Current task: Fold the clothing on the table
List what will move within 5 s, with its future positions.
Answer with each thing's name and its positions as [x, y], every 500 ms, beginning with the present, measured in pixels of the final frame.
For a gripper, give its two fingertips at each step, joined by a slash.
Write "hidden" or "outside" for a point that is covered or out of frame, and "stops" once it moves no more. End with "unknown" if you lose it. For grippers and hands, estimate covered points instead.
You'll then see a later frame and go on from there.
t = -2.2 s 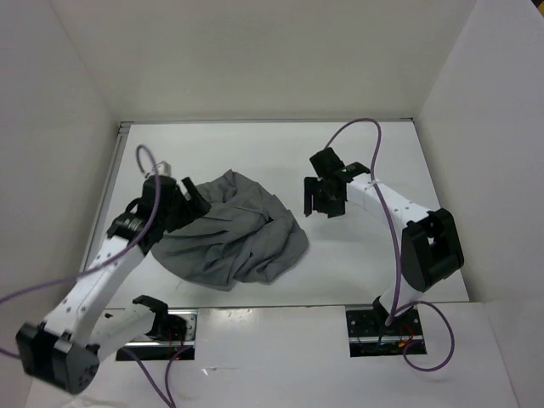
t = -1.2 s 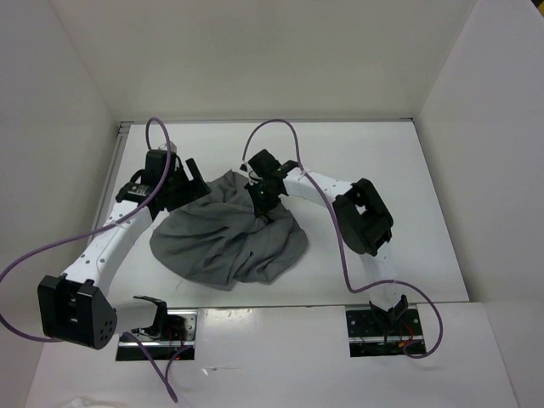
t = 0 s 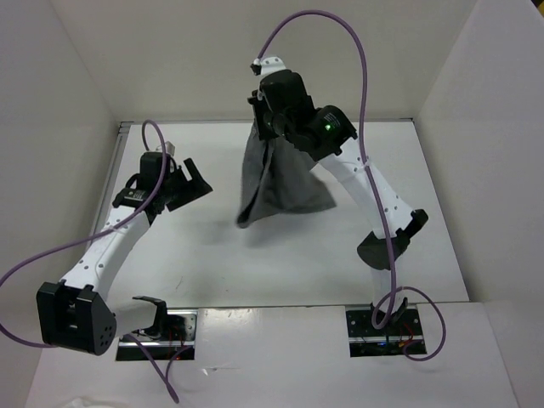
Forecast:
gray pleated skirt: [279, 177] [238, 177] [238, 169] [248, 167] [274, 178] [293, 187] [287, 189] [292, 188] [295, 188] [295, 188] [284, 186]
robot's left gripper: [190, 198]/[211, 188] [189, 200]/[210, 190] [183, 201]/[204, 190] [186, 201]/[207, 190] [232, 217]/[244, 211] [251, 201]/[260, 196] [236, 228]/[248, 222] [253, 223]/[267, 217] [265, 222]/[272, 218] [253, 212]/[253, 212] [229, 214]/[229, 214]
robot's right gripper: [258, 122]/[258, 122] [254, 129]/[254, 129] [220, 127]/[220, 127] [288, 111]/[288, 111] [348, 171]/[348, 171] [329, 223]/[329, 223] [330, 218]/[330, 218] [333, 219]/[333, 219] [336, 220]/[336, 220] [339, 219]/[339, 219] [342, 226]/[352, 230]

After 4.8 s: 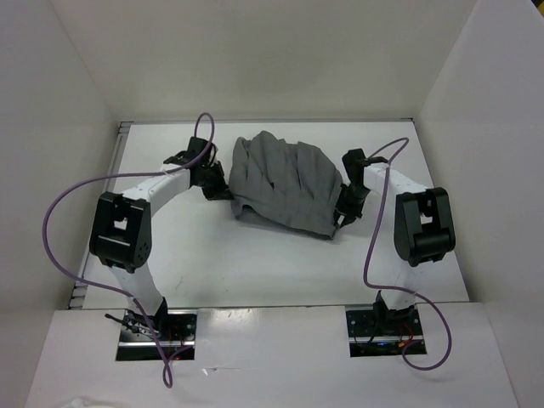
gray pleated skirt: [285, 184] [282, 188] [278, 192] [278, 194] [282, 193] [283, 191] [283, 190] [283, 187] [282, 171] [278, 97] [276, 164]
robot's left gripper: [231, 198]/[231, 198] [219, 230]/[233, 225] [216, 236]/[229, 231] [223, 241]/[232, 237] [236, 240]/[240, 239] [245, 240]/[245, 240] [239, 239]/[239, 239] [238, 238]/[238, 238] [235, 218]/[235, 218] [220, 73]/[220, 73] [219, 167]/[219, 167]
robot's right gripper: [336, 224]/[340, 226] [340, 221]/[351, 225] [332, 225]/[344, 230] [333, 225]/[344, 230] [329, 230]/[340, 236] [328, 229]/[340, 235] [334, 210]/[346, 216] [339, 224]/[339, 224] [343, 206]/[343, 206] [353, 74]/[353, 74] [343, 165]/[343, 165]

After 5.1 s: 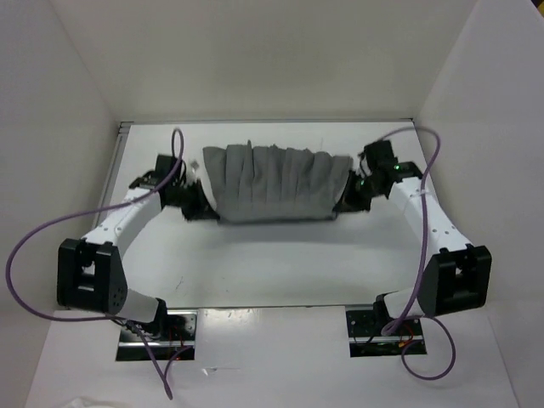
gray pleated skirt: [276, 184] [265, 229] [268, 208] [264, 211] [268, 208] [274, 202] [274, 201] [274, 201] [274, 201] [275, 204] [275, 205]
robot's left gripper: [218, 214]/[218, 214] [212, 251]/[212, 251] [212, 213]/[212, 213] [202, 232]/[202, 232] [207, 204]/[207, 204] [214, 180]/[220, 176] [198, 149]/[215, 138] [224, 171]/[231, 167] [253, 165]/[253, 165] [278, 196]/[278, 196] [280, 201]/[280, 201]
robot's right gripper: [336, 209]/[336, 209] [337, 250]/[337, 250] [332, 227]/[332, 227] [326, 232]/[326, 232] [323, 211]/[323, 211] [320, 193]/[327, 197] [337, 178]/[353, 187] [316, 207]/[331, 214] [315, 223]/[315, 223] [315, 225]/[315, 225] [314, 227]/[319, 230]

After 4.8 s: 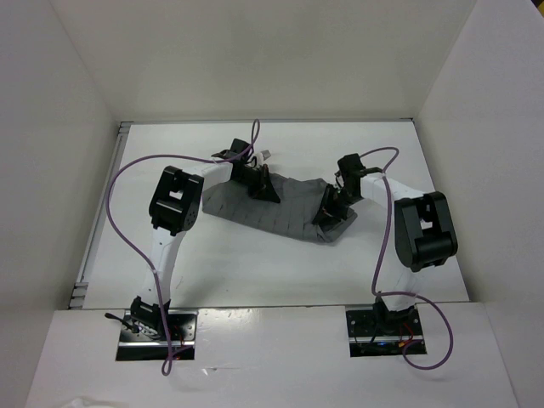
gray pleated skirt: [275, 205] [275, 205] [274, 205] [276, 208] [277, 209] [269, 191] [266, 184] [266, 184] [259, 185] stops
robot's left gripper: [280, 201]/[280, 201] [280, 201]/[280, 201] [280, 201]/[280, 201] [283, 202]/[283, 202] [283, 180]/[283, 180] [266, 179]/[266, 179] [265, 181]/[265, 181] [265, 181]/[265, 181] [265, 183]/[265, 183] [256, 198]/[256, 198] [259, 198]/[259, 198]
robot's right gripper: [313, 223]/[317, 225] [319, 232]/[319, 232] [325, 233]/[325, 233] [325, 262]/[335, 265] [328, 245]/[341, 251] [322, 208]/[333, 214] [322, 191]/[341, 201] [322, 188]/[338, 201] [310, 201]/[310, 201] stops

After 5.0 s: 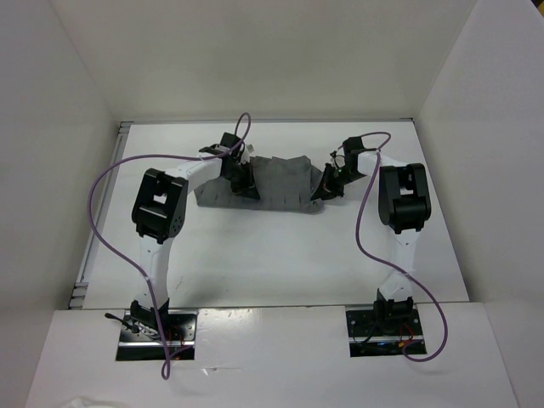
robot's left gripper: [259, 197]/[259, 197] [261, 199]/[261, 199] [264, 204]/[264, 204] [283, 207]/[283, 207] [268, 196]/[275, 194] [213, 180]/[213, 180] [231, 188]/[231, 188] [232, 190]/[232, 190] [205, 174]/[205, 174] [242, 180]/[242, 180] [235, 187]/[243, 182]
robot's right gripper: [313, 200]/[313, 200] [313, 200]/[313, 200] [313, 200]/[313, 200] [293, 175]/[293, 175] [293, 177]/[293, 177] [296, 177]/[296, 177] [274, 167]/[274, 167] [236, 183]/[237, 183] [227, 158]/[238, 160] [271, 138]/[282, 143] [279, 162]/[291, 166]

